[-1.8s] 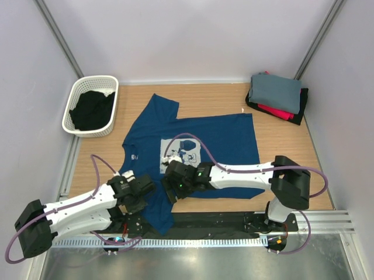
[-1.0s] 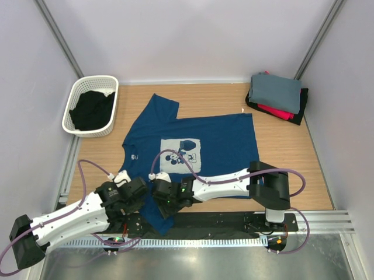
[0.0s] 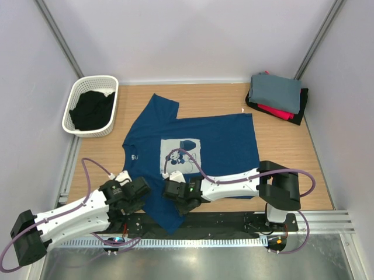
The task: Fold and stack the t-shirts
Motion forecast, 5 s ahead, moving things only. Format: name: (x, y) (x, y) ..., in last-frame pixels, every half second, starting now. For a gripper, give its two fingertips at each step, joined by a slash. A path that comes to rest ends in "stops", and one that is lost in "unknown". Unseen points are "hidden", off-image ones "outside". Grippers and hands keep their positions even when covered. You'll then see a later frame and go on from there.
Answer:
robot's left gripper: (139, 208)/(139, 208) (138, 208)/(139, 208) (138, 208)/(138, 208) (149, 196)/(150, 195) (165, 203)/(171, 201) (162, 209)/(168, 209) (158, 212)/(163, 210) (151, 212)/(157, 210) (142, 213)/(148, 213) (152, 185)/(159, 184) (142, 187)/(149, 184)
robot's right gripper: (181, 212)/(185, 209) (186, 209)/(186, 209) (193, 207)/(193, 206) (187, 208)/(196, 202) (203, 182)/(214, 180) (209, 179)/(220, 178) (215, 180)/(226, 180) (221, 179)/(232, 179) (221, 177)/(232, 177) (214, 160)/(226, 161) (217, 162)/(229, 164)

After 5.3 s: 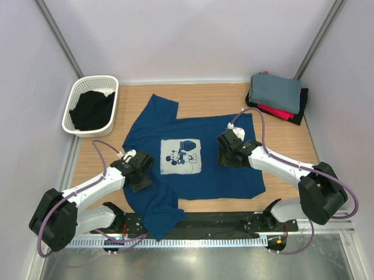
robot's left gripper: (142, 188)/(148, 185) (137, 194)/(145, 190) (140, 135)/(157, 128) (144, 101)/(158, 97) (145, 95)/(158, 92) (145, 99)/(155, 97) (148, 97)/(153, 96) (150, 96)/(150, 96) (151, 95)/(151, 95) (152, 95)/(153, 95) (155, 92)/(155, 92)
robot's right gripper: (220, 162)/(231, 164) (227, 163)/(239, 165) (235, 128)/(246, 133) (239, 118)/(249, 123) (235, 114)/(245, 118) (237, 111)/(246, 116) (239, 112)/(249, 117) (242, 109)/(252, 114) (245, 112)/(252, 115) (248, 114)/(250, 115) (250, 111)/(250, 111)

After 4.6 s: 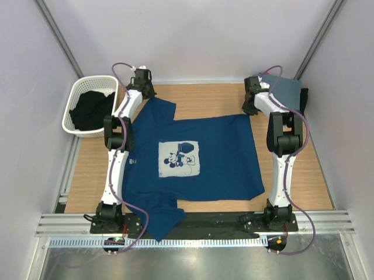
blue Mickey Mouse t-shirt: (186, 162) (186, 161) (186, 160) (186, 159) (186, 160) (186, 160) (186, 161) (186, 165) (186, 169) stops
robot's left gripper: (153, 95)/(153, 95) (154, 88)/(155, 88) (153, 82)/(153, 82) (156, 83)/(156, 83) (158, 88)/(158, 88) (152, 91)/(152, 91) (151, 92)/(151, 92) (148, 111)/(148, 111) (144, 123)/(144, 123) (140, 133)/(140, 133) (139, 140)/(139, 140)
robot's right gripper: (249, 114)/(250, 114) (250, 111)/(250, 111) (252, 111)/(252, 111) (255, 106)/(255, 106) (256, 112)/(256, 112) (258, 115)/(258, 115) (259, 116)/(259, 116) (259, 119)/(259, 119) (262, 130)/(262, 130) (261, 141)/(261, 141) (260, 147)/(260, 147)

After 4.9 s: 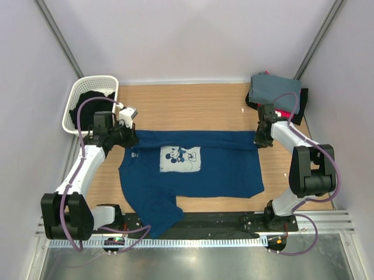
robot's left gripper: (139, 140)/(139, 140) (135, 140)/(138, 141) (124, 123)/(140, 122) (144, 138)/(154, 136) (146, 141)/(154, 139) (150, 142)/(151, 142) (160, 141)/(160, 141) (173, 160)/(173, 160) (164, 165)/(178, 168) (132, 139)/(143, 133) (135, 139)/(139, 136)
robot's right gripper: (260, 147)/(260, 147) (256, 146)/(265, 149) (245, 126)/(254, 128) (223, 130)/(232, 131) (223, 130)/(232, 131) (223, 131)/(231, 132) (224, 134)/(233, 135) (228, 144)/(236, 145) (228, 145)/(236, 146) (206, 144)/(213, 144) (185, 147)/(192, 146)

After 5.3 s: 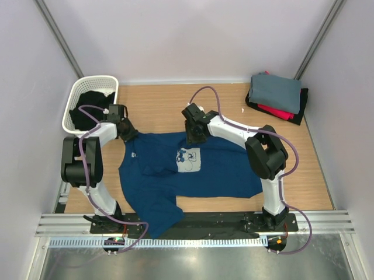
robot's left gripper: (137, 136)/(137, 136) (134, 140)/(134, 140) (132, 143)/(132, 143) (129, 152)/(139, 143) (132, 157)/(142, 149) (140, 169)/(149, 163) (144, 170)/(150, 166) (140, 179)/(146, 174) (142, 181)/(145, 178) (145, 182)/(145, 182) (146, 177)/(146, 177)
robot's right gripper: (190, 143)/(197, 143) (192, 142)/(199, 142) (192, 143)/(199, 142) (191, 145)/(198, 145) (172, 160)/(179, 158) (176, 170)/(182, 169) (176, 171)/(182, 169) (176, 170)/(180, 170) (176, 170)/(178, 170) (177, 170)/(177, 170) (174, 164)/(174, 164)

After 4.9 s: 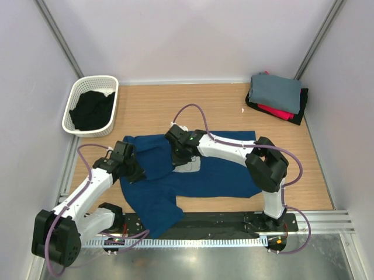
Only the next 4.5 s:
blue Mickey Mouse t-shirt: (186, 171) (186, 171) (186, 171) (186, 171) (186, 171) (186, 171) (186, 161) (187, 153) stops
robot's left gripper: (145, 177)/(145, 177) (148, 177)/(148, 177) (148, 178)/(149, 178) (136, 176)/(151, 166) (136, 150)/(149, 142) (140, 144)/(150, 139) (143, 130)/(152, 125) (143, 125)/(154, 119) (136, 158)/(149, 149) (141, 158)/(153, 151)
robot's right gripper: (175, 165)/(175, 165) (178, 165)/(178, 165) (181, 167)/(181, 167) (177, 168)/(190, 167) (215, 136)/(228, 139) (232, 138)/(244, 141) (235, 129)/(246, 131) (231, 112)/(243, 114) (241, 133)/(254, 137) (237, 133)/(249, 137)

